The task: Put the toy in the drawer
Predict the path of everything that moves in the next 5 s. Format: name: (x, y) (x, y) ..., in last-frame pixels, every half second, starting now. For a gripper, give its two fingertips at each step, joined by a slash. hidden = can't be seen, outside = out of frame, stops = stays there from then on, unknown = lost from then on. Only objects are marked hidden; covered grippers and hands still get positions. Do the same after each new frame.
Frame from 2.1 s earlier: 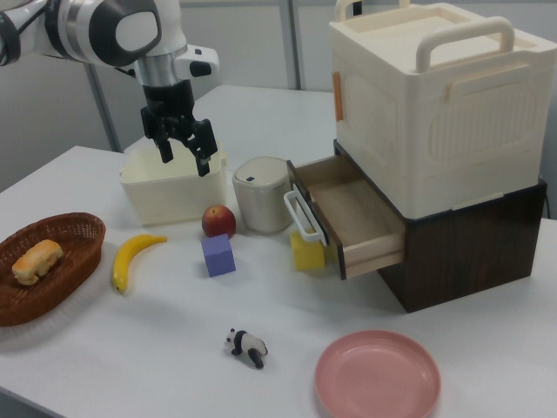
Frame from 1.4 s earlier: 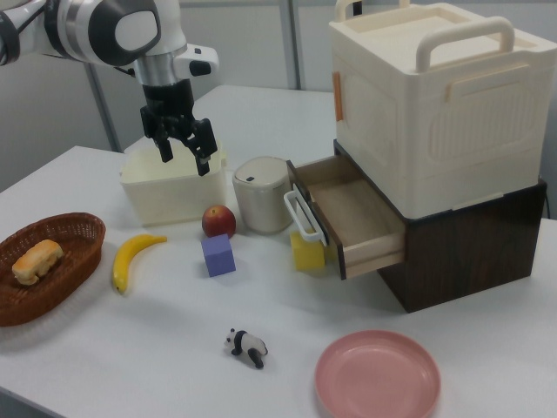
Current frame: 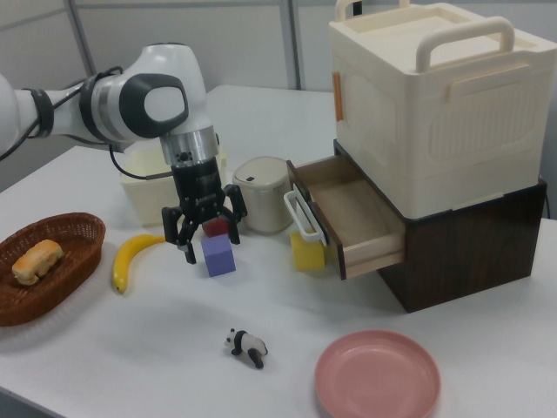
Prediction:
toy panda: (247, 347) (247, 347) (247, 347) (247, 347) (247, 347) (247, 347) (247, 347) (250, 346) (253, 344) (255, 336) (257, 321)
gripper: (235, 244)/(195, 263) (236, 255)/(195, 279) (255, 288)/(215, 313) (266, 304)/(229, 330) (271, 311)/(234, 337) (270, 325)/(233, 349) (270, 327)/(235, 351) (267, 337)/(244, 353) (265, 339)/(251, 349) (265, 339)/(251, 349) (268, 317)/(254, 328)

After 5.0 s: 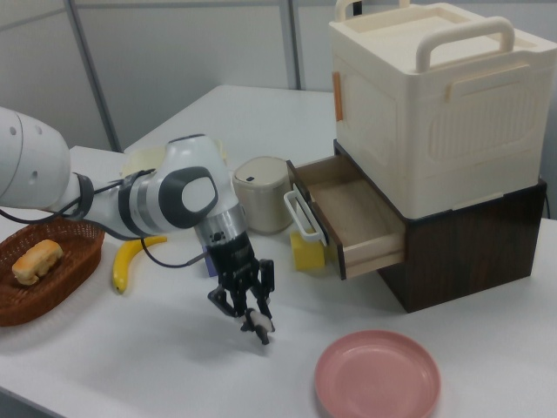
toy panda: (257, 323) (256, 278) (256, 233) (256, 189) (278, 179) (317, 183) (339, 191) (341, 204) (343, 218) stops
gripper: (267, 319)/(253, 330) (268, 272)/(252, 282) (267, 229)/(250, 236) (267, 187)/(250, 194) (286, 175)/(270, 179) (322, 175)/(306, 179) (360, 187)/(343, 190) (358, 187)/(335, 191) (350, 179)/(318, 185) (278, 152)/(234, 150) (212, 161)/(177, 152)

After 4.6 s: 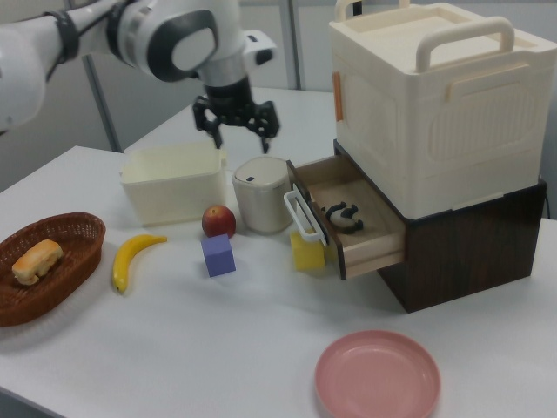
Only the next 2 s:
gripper: (264, 151)/(221, 147) (207, 164)/(174, 153) (199, 172)/(170, 159) (201, 166)/(171, 152) (198, 172)/(168, 158)

